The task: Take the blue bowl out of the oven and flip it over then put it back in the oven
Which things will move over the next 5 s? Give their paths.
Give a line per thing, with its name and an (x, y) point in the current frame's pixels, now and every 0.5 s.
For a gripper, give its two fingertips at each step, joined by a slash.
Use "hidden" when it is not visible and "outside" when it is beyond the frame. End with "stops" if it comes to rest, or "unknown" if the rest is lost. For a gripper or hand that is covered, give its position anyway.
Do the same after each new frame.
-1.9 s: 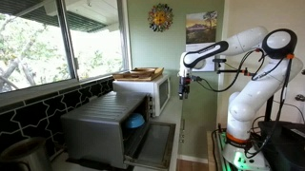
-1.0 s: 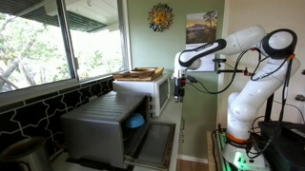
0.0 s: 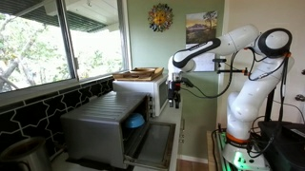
gripper: (177, 109)/(172, 108) (164, 115)/(156, 109) (155, 118)/(147, 109) (153, 125)/(145, 114) (149, 127)/(142, 115) (146, 127)/(140, 114) (144, 126)/(138, 113) (140, 124)/(137, 117) stops

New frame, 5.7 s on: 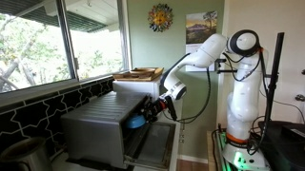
blue bowl: (135, 121) (139, 121) (144, 122) (149, 127) (143, 142) (145, 142) (146, 141) (147, 140) (148, 137) (153, 131) (154, 122)
gripper: (142, 123)/(139, 116) (147, 122)/(144, 115) (151, 120)/(148, 115) (155, 118)/(153, 116) (158, 117)/(156, 117) (163, 121)/(156, 121) (161, 129)/(151, 129) (155, 134)/(148, 135) (154, 135)/(153, 135) (162, 128)/(161, 128) (162, 118)/(162, 118)

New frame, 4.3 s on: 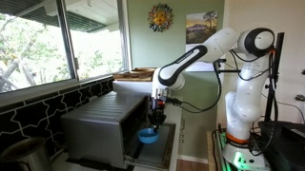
blue bowl: (148, 136) (156, 126) (151, 119) (143, 117) (140, 116) (137, 117) stops
gripper: (157, 132)/(156, 132) (163, 121)/(162, 121) (160, 117)/(160, 117) (153, 115)/(152, 115) (149, 116)/(149, 116) (146, 117)/(145, 117) (144, 117)/(144, 117) (147, 121)/(142, 119) (153, 124)/(140, 120) (151, 122)/(139, 118) (148, 115)/(138, 111)

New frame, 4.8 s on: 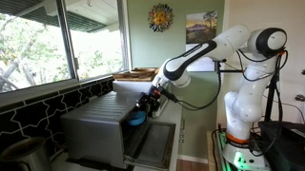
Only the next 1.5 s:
gripper: (148, 116)/(137, 112) (150, 111)/(141, 108) (164, 104)/(159, 104) (166, 95)/(163, 95)

